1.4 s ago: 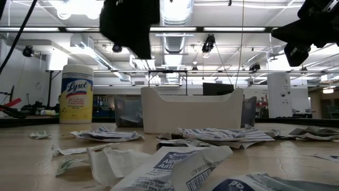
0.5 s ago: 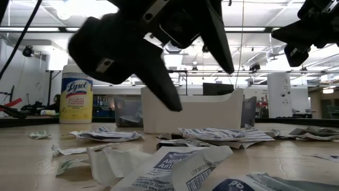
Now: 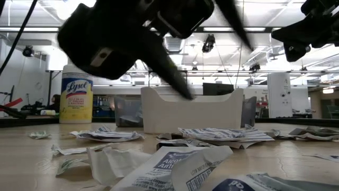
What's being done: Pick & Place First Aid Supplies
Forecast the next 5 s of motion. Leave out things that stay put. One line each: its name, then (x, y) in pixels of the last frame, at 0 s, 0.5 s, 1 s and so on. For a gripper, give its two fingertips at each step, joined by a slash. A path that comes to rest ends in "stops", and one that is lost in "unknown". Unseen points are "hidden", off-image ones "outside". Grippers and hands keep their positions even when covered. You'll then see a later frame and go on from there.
white and blue alcohol wipe wrapper: (172, 171) (164, 170) (157, 170) (157, 168) (162, 166) hidden hidden hidden (158, 36) (154, 58) (152, 74)
crumpled white wrapper: (119, 165) (116, 161) (114, 158) (114, 156) (116, 155) (115, 153) stops
green-printed bandage wrapper: (82, 165) (78, 164) (75, 163) stops
robot's left gripper: (189, 93)/(244, 48) (206, 126)/(275, 79) (184, 173)/(239, 149) (178, 177)/(196, 171) (210, 129)/(210, 129) outside outside outside (164, 34)/(164, 34) (157, 57)/(157, 57) (154, 72)/(154, 72)

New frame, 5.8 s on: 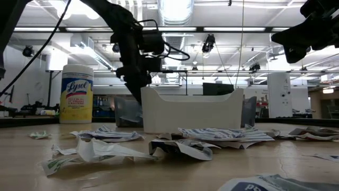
robot's left gripper: (143, 105)/(143, 105) (141, 110)/(141, 110) (142, 110)/(141, 110) (141, 89)/(140, 87) (147, 54)/(152, 46) (170, 15)/outside outside outside outside (104, 13)/outside (81, 23)/(68, 6)
robot's right gripper: (272, 39)/(272, 39) (272, 39)/(272, 39) (272, 39)/(272, 39) (272, 39)/(272, 39) (272, 39)/(272, 39) (274, 36)/(274, 36) (296, 0)/(295, 0) outside outside outside outside

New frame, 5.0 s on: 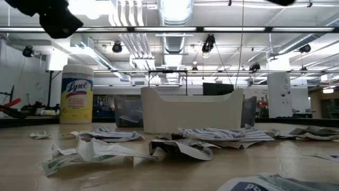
flat white and blue wrapper: (327, 158) (327, 158) (327, 158) (329, 158) (331, 158) (327, 168) (326, 167) (325, 162) (318, 150) (318, 142) (317, 146)
robot's left gripper: (81, 23)/(68, 6) (67, 33)/(51, 18) (61, 40)/(45, 26) stops
robot's right gripper: outside outside outside/(337, 81) outside outside outside outside outside (332, 162)/(332, 162) (322, 124)/(322, 124) (323, 124)/(323, 124)

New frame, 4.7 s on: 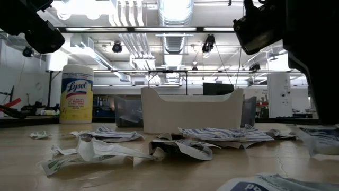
flat white and blue wrapper: (321, 141) (314, 149) (314, 149) (313, 149) (313, 149) (313, 150) hidden hidden hidden (152, 31) (158, 44)
robot's left gripper: (61, 40)/(45, 26) (61, 40)/(45, 26) (61, 40)/(45, 26) (61, 40)/(45, 26) (61, 40)/(45, 26) (61, 40)/(45, 26) (62, 41)/(46, 27) (62, 41)/(46, 27) (61, 41)/(46, 27) (61, 41)/(46, 27) (74, 44)/(65, 33)
robot's right gripper: (324, 124)/(324, 124) (324, 125)/(323, 125) (325, 123)/(316, 125) (336, 145)/(322, 144) (334, 157)/(321, 155) (337, 176)/(329, 172) outside outside outside outside (157, 45)/(157, 45)

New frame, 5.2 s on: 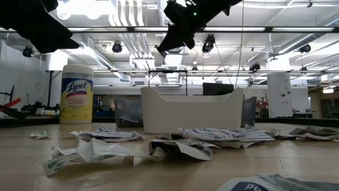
flat white and blue wrapper: (162, 52) (158, 85) hidden hidden hidden hidden hidden hidden hidden hidden hidden
robot's right gripper: (158, 51)/(158, 51) (155, 84)/(155, 84) (157, 100)/(157, 100) (162, 103)/(163, 103) (158, 74)/(159, 76) (174, 9)/(174, 13) outside outside outside outside outside

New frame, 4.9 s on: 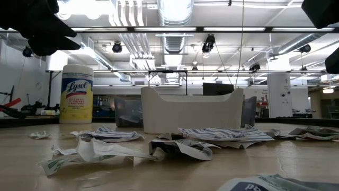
small grey-white packet: hidden hidden hidden hidden hidden (335, 55) (259, 17) (199, 10) (177, 7) (169, 5) (166, 6)
robot's left gripper: (79, 46)/(75, 36) (79, 47)/(76, 36) (79, 47)/(76, 36) (79, 47)/(76, 36) (79, 47)/(76, 36) (81, 41)/(77, 29) (88, 22)/(85, 5) (104, 13)/outside outside outside outside
robot's right gripper: outside outside outside outside outside outside (265, 19)/(265, 19) (206, 20)/(206, 20) (178, 11)/(178, 11) stops

